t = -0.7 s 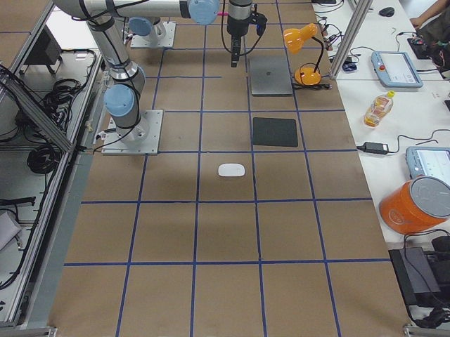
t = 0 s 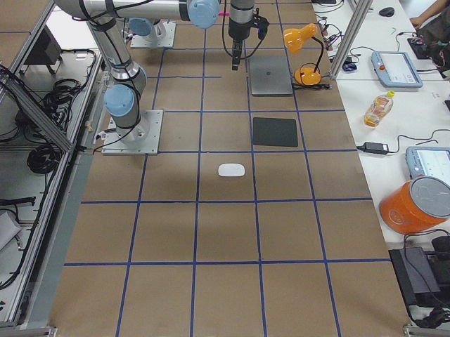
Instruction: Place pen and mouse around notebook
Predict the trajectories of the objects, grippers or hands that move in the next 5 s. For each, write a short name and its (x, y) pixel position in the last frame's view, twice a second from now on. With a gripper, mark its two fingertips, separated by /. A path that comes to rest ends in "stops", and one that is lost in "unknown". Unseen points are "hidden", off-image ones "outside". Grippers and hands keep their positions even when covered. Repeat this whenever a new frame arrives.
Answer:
white computer mouse: (231, 170) (231, 170) (231, 170) (231, 170) (231, 170) (231, 170) (231, 170) (231, 170) (231, 170) (235, 161) (246, 151)
pink pen: (225, 13) (225, 13) (225, 13) (225, 13) (225, 13) (225, 13) (225, 13) (225, 14) (227, 17) (225, 35) hidden
right gripper: (235, 70)/(235, 65) (237, 105)/(237, 98) (239, 139)/(239, 132) (240, 162)/(240, 154) (239, 173)/(239, 164) (237, 178)/(237, 168) (235, 178)/(235, 168) (234, 178)/(235, 168) (234, 177)/(235, 167) (237, 168)/(238, 159) (248, 157)/(249, 148)
left gripper: outside outside outside outside (224, 11)/(224, 6) (224, 13)/(224, 8) (224, 16)/(224, 11) (224, 16)/(224, 12) (226, 18)/(227, 15) (224, 35)/(227, 35) (223, 48)/(226, 50)

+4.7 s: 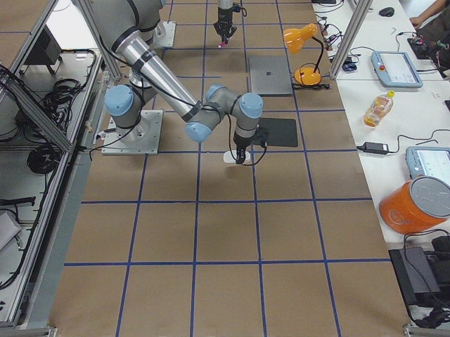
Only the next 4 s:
white computer mouse: (237, 157) (251, 147) (265, 137) (279, 127) stops
pink pen: (223, 44) hidden hidden hidden hidden (226, 76) stops
right gripper: (239, 164)/(240, 154) (253, 154)/(254, 145) (268, 144)/(268, 135) (282, 134)/(282, 125) (283, 135)/(282, 124) (278, 122)/(278, 113) (260, 100)/(260, 92) (237, 76)/(237, 69) (229, 72)/(230, 65)
left gripper: (222, 42)/(226, 44) (223, 52)/(227, 54) (224, 62)/(228, 64) (224, 73)/(229, 74) (225, 57)/(238, 63) (233, 29)/(236, 26) outside outside outside

